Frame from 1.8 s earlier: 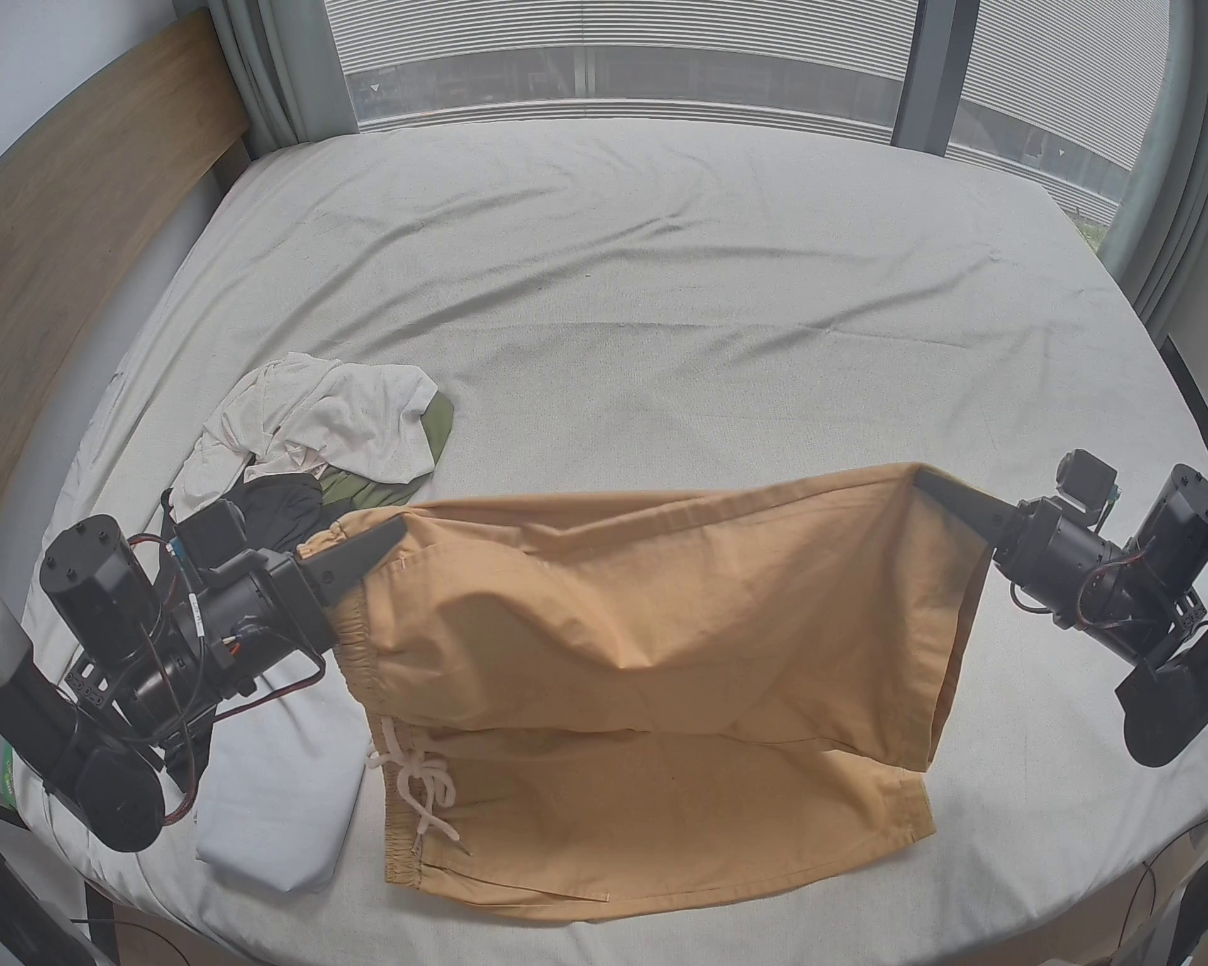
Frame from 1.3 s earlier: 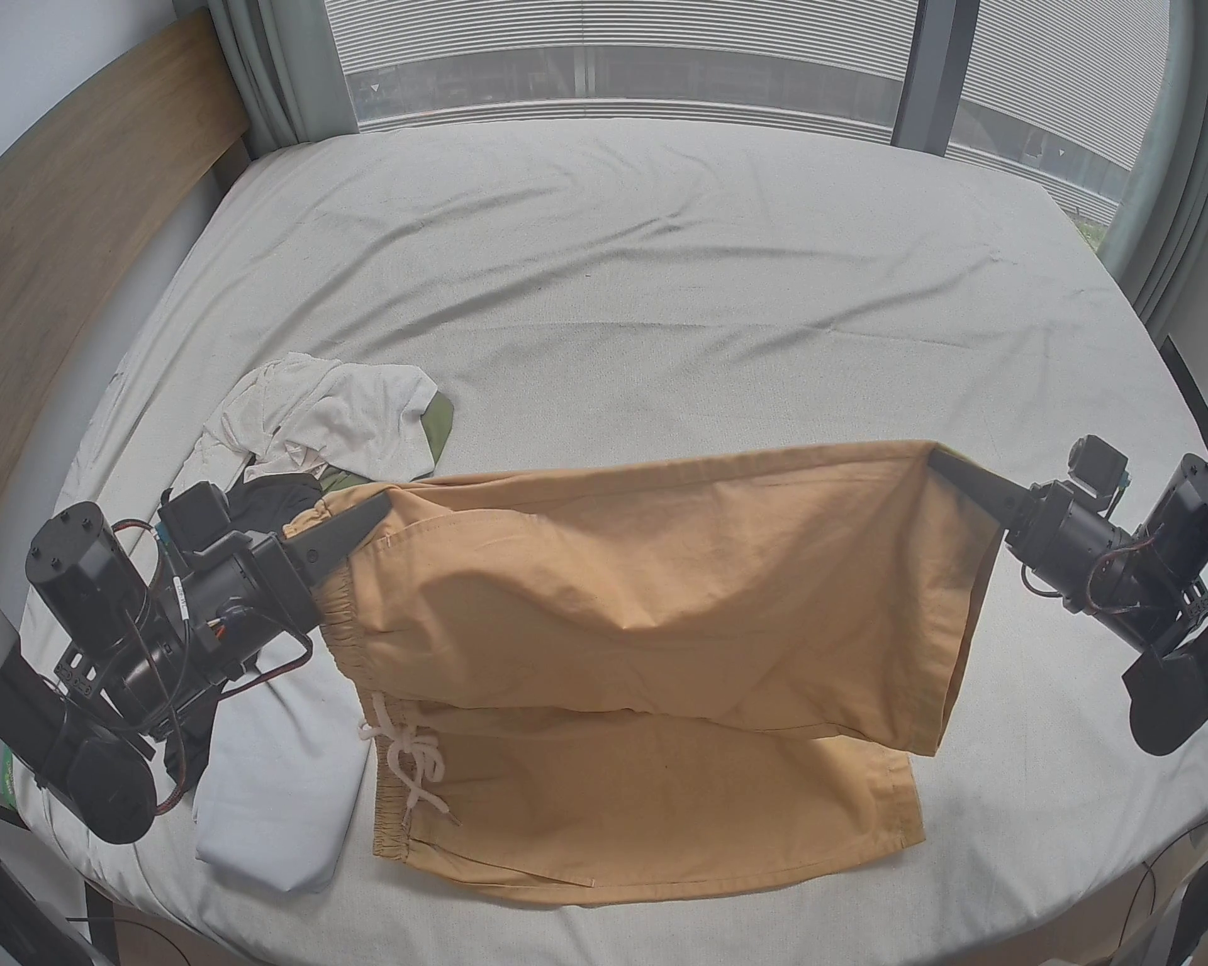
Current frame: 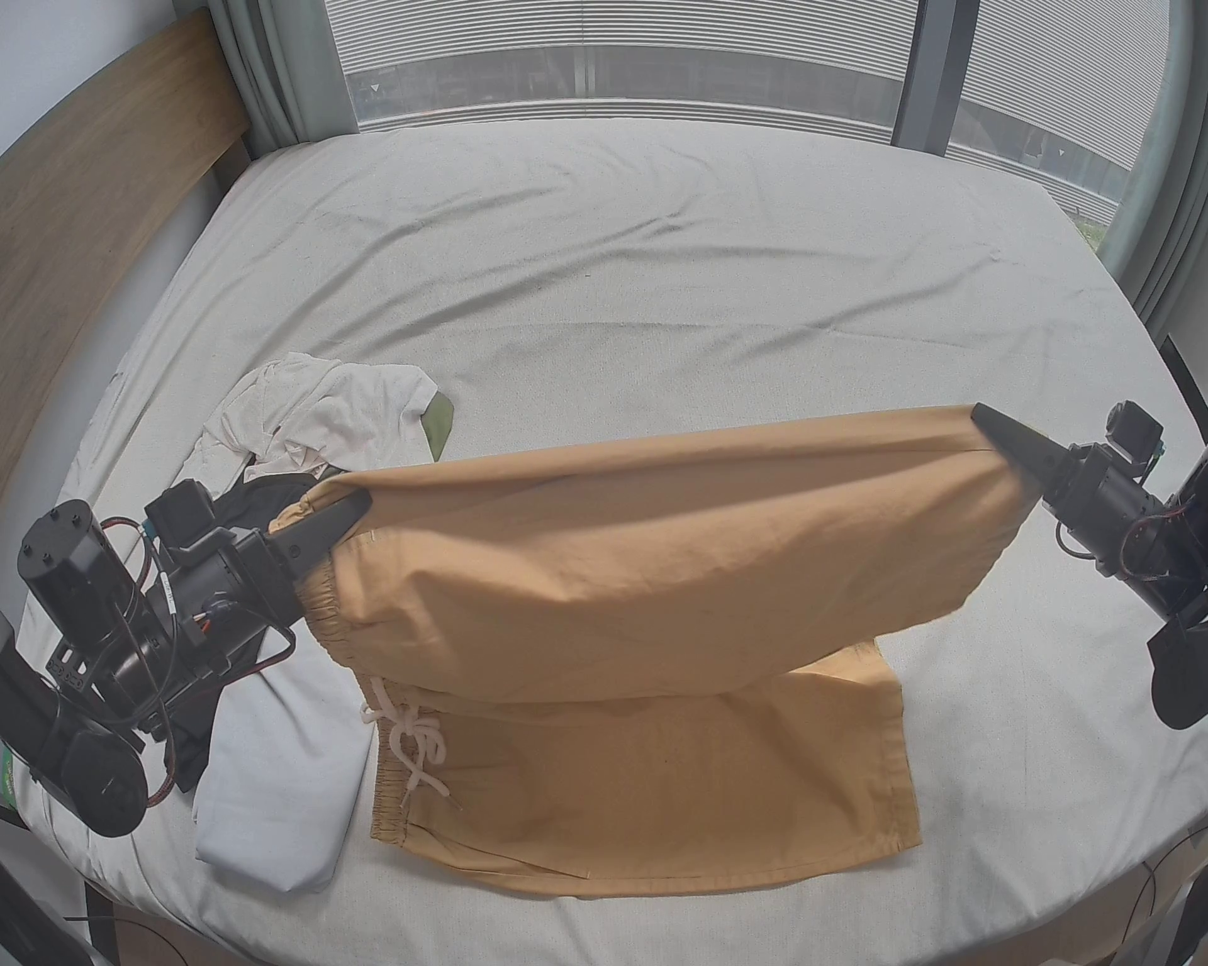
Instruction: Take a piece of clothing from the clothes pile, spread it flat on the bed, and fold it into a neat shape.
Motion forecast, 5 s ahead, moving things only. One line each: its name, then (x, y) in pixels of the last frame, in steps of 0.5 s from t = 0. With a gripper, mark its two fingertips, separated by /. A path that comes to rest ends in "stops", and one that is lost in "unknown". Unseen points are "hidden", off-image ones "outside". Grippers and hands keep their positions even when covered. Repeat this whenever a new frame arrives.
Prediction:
tan drawstring shorts: (659, 642) (659, 642) (659, 637) (659, 637) (659, 626) (657, 620) (655, 619) (650, 626) (643, 640) (638, 651) (636, 653)
robot's left gripper: (354, 493)/(356, 493) (358, 498)/(360, 498) (355, 488)/(357, 488) (371, 509)/(374, 510) (381, 462)/(385, 462) (399, 459)/(403, 459) (409, 432)/(413, 431) (421, 422)/(424, 421) (402, 448)/(452, 415) (374, 487)/(424, 453) (322, 566)/(363, 547)
robot's right gripper: (985, 403)/(985, 403) (981, 405)/(981, 406) (985, 393)/(985, 394) (966, 407)/(966, 407) (938, 371)/(939, 372) (915, 382)/(916, 383) (893, 377)/(894, 377) (872, 377)/(873, 378) (873, 375)/(895, 390) (895, 418)/(918, 436) (916, 470)/(942, 483)

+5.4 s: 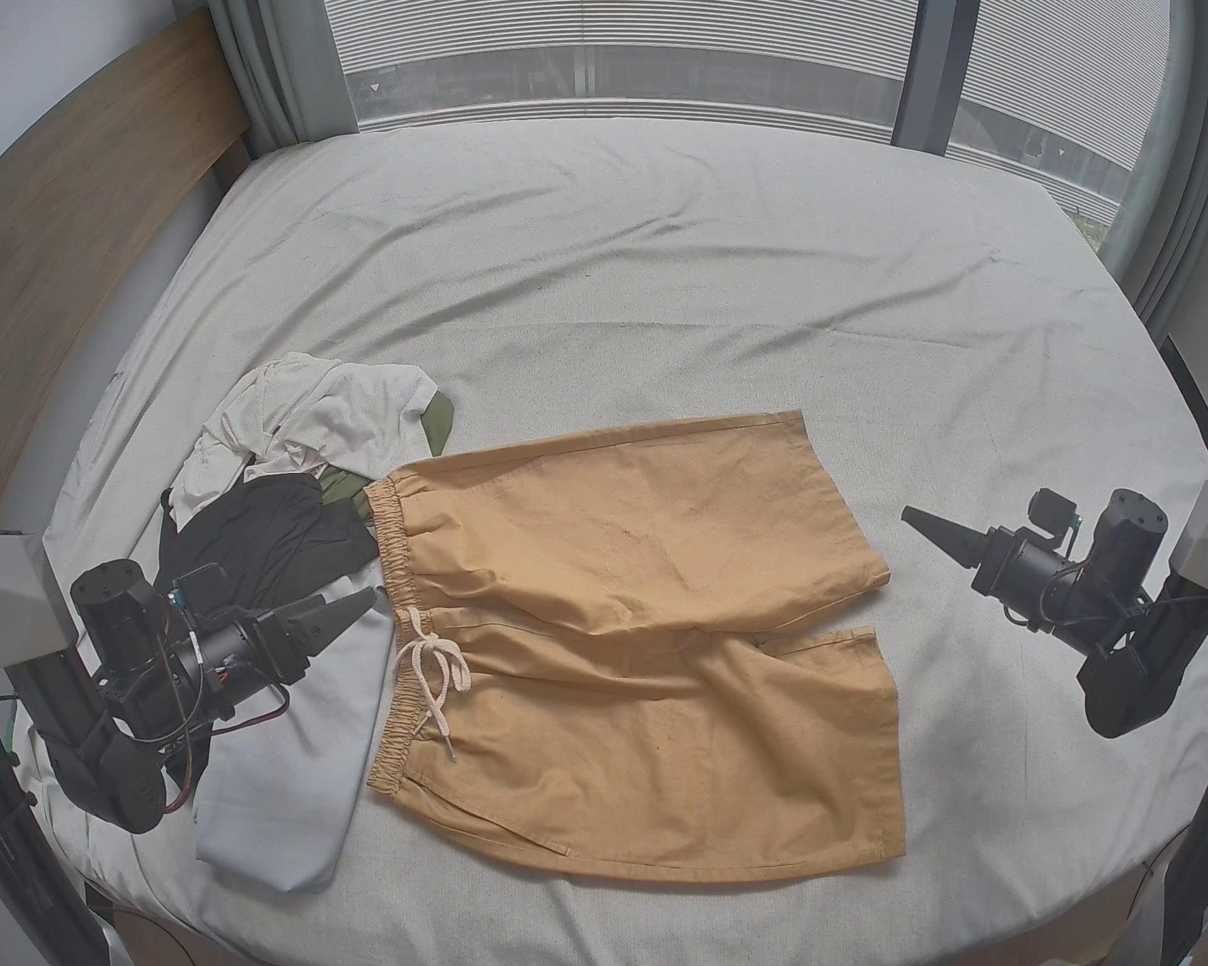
robot's left gripper: (323, 600)/(372, 598) (348, 631)/(398, 634) (356, 628)/(405, 629) (361, 629)/(410, 631) (363, 631)/(412, 633) (362, 635)/(412, 638) (364, 656)/(413, 659) (365, 727)/(418, 734) (367, 756)/(421, 757) (374, 780)/(429, 779) (395, 778)/(404, 778)
robot's right gripper: (904, 516)/(934, 524) (871, 600)/(909, 597) (849, 640)/(890, 630) (835, 650)/(876, 639) (851, 643)/(853, 642) (882, 607)/(884, 606) (885, 599)/(897, 597) (884, 577)/(924, 569) (889, 563)/(929, 555) stops

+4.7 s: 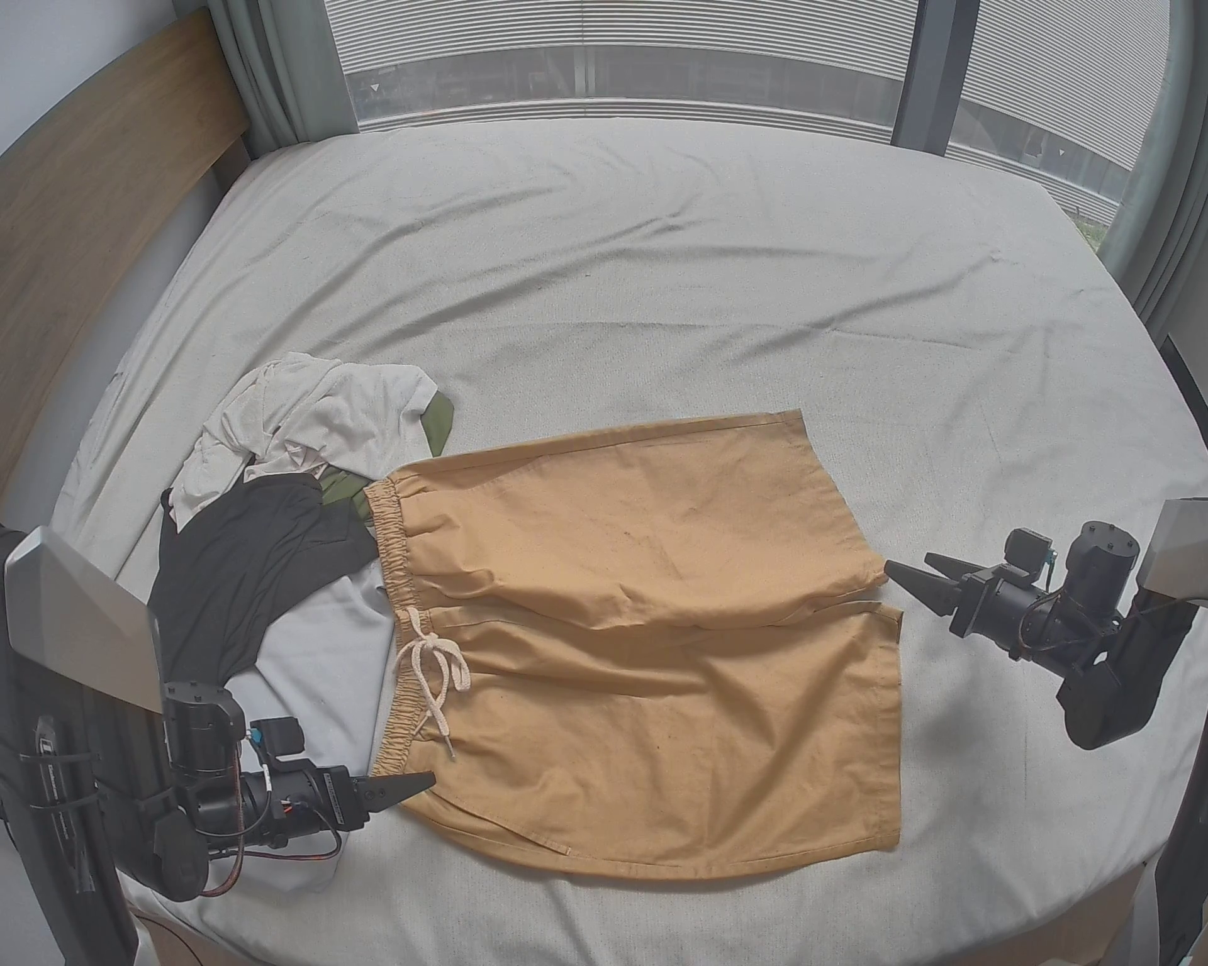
tan drawstring shorts: (638, 649) (638, 649) (638, 649) (638, 649) (638, 649) (638, 649) (639, 654) (640, 661) (637, 682) (636, 706) (635, 699)
robot's left gripper: (375, 779)/(429, 778) (397, 777)/(401, 777) (400, 777)/(404, 777) (402, 777)/(406, 777) (402, 775)/(406, 775) (402, 775)/(406, 775) (404, 781)/(408, 782) (394, 817)/(398, 817) (380, 849)/(383, 850) (365, 890)/(369, 892) (361, 849)/(365, 851)
robot's right gripper: (890, 561)/(929, 553) (886, 593)/(926, 582) (868, 716)/(914, 684) (865, 830)/(911, 792) (849, 849)/(894, 805) (863, 839)/(871, 832) (872, 838)/(875, 835) (877, 845)/(880, 842) (886, 873)/(889, 869) (894, 889)/(897, 886) (894, 839)/(896, 836)

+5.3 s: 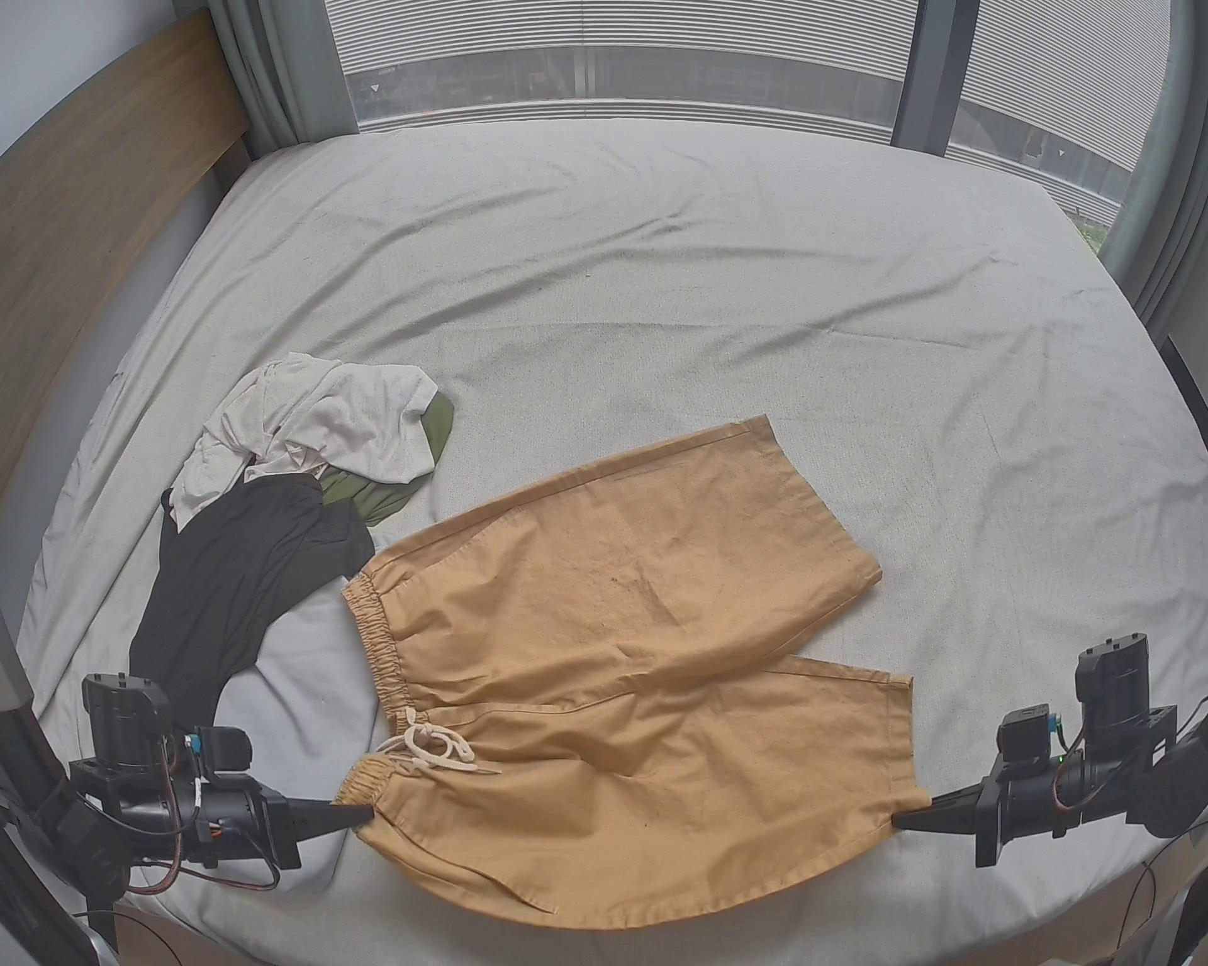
tan drawstring shorts: (634, 689) (632, 651) (640, 621) (643, 605) (643, 592) (637, 581) (633, 575) (628, 569) (624, 570) stops
robot's left gripper: (365, 800)/(369, 802) (371, 745)/(374, 746) (370, 721)/(374, 721) (367, 709)/(370, 709) (365, 687)/(368, 687) (357, 679)/(360, 678) (348, 672)/(351, 671) (337, 636)/(340, 634) (339, 616)/(342, 614) stops
robot's right gripper: (895, 810)/(898, 807) (909, 675)/(911, 673) (891, 570)/(893, 570) (876, 521)/(878, 521) (870, 465)/(872, 465) (865, 419)/(867, 420) (844, 401)/(846, 402) (816, 385)/(818, 386) (801, 386)/(804, 387) (795, 389)/(798, 390) (792, 390)/(794, 391)

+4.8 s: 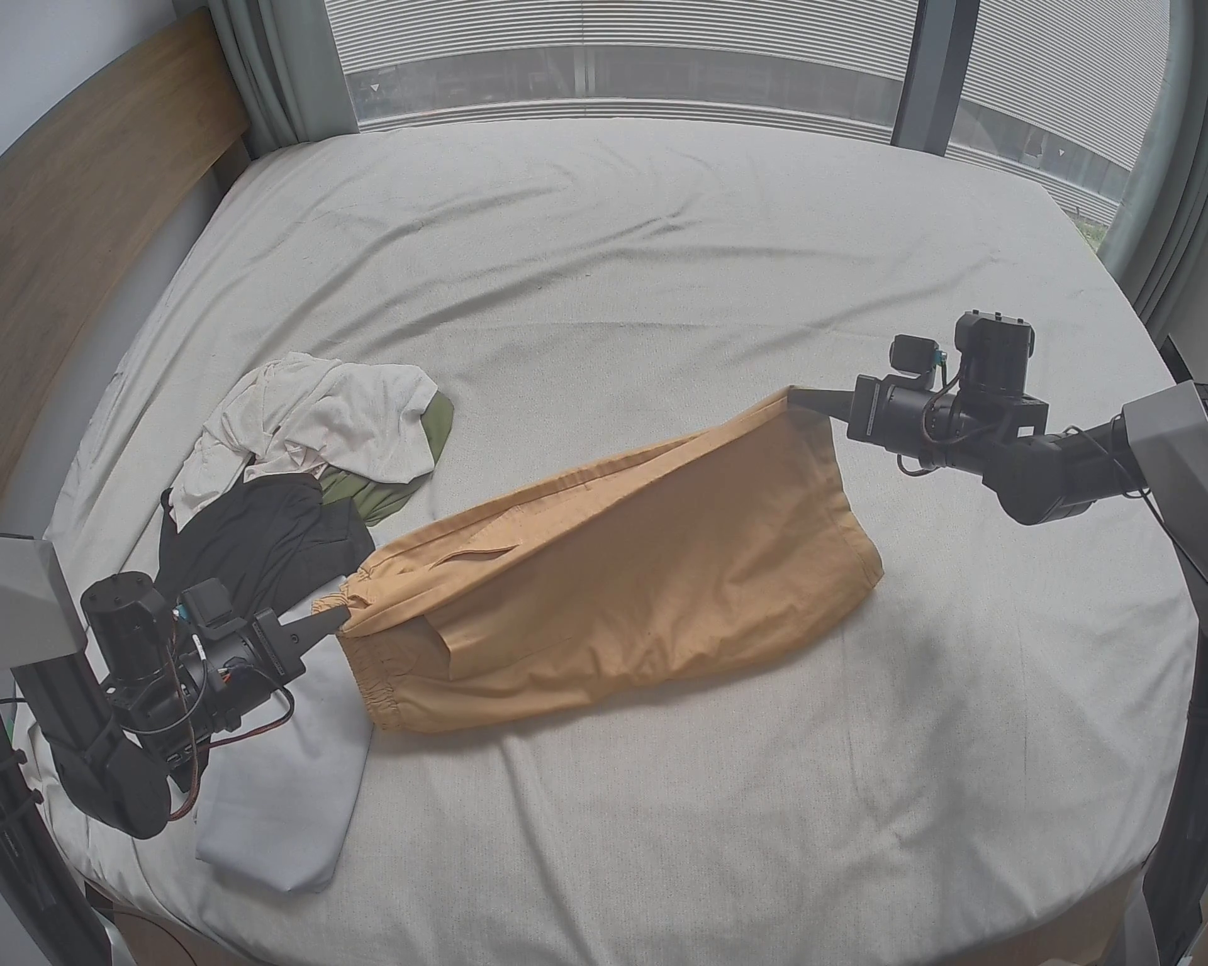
robot's left gripper: (338, 612)/(341, 610) (335, 613)/(343, 606) (302, 587)/(341, 552) (337, 595)/(370, 555) (353, 632)/(399, 621) stops
robot's right gripper: (793, 392)/(795, 393) (791, 388)/(795, 389) (772, 385)/(818, 397) (804, 474)/(850, 487) (842, 539)/(882, 546) (837, 586)/(878, 597) (828, 604)/(869, 616) (820, 604)/(861, 616) (794, 567)/(837, 582) (790, 563)/(820, 576) (808, 577)/(811, 578)

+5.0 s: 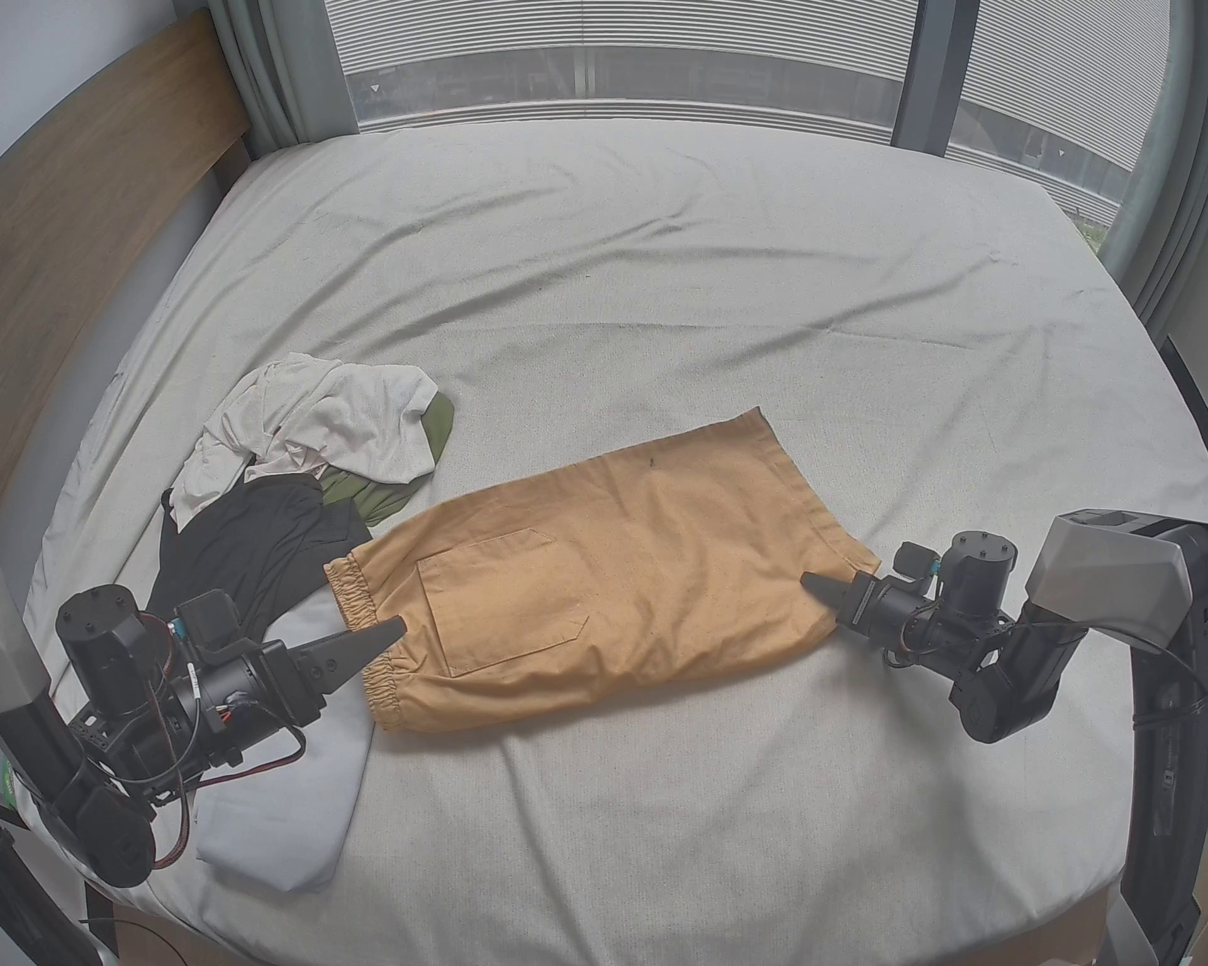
tan drawstring shorts: (610, 577) (625, 596) (659, 628) (688, 647) (718, 666) (743, 682) stops
robot's left gripper: (350, 633)/(398, 624) (349, 631)/(396, 622) (351, 633)/(398, 624) (357, 641)/(404, 633) (383, 674)/(435, 668) (401, 695)/(455, 689) (415, 709)/(470, 706) (438, 735)/(499, 741) (457, 740)/(519, 745) (501, 719)/(563, 718) (533, 718)/(592, 710)
robot's right gripper: (808, 577)/(811, 578) (831, 609)/(834, 610) (879, 663)/(882, 663) (929, 698)/(932, 698) (964, 713)/(967, 713) (988, 720)/(991, 720) (983, 708)/(1023, 712) (1026, 620)/(1073, 632) (951, 501)/(991, 507) (943, 481)/(981, 485) (942, 483)/(981, 485)

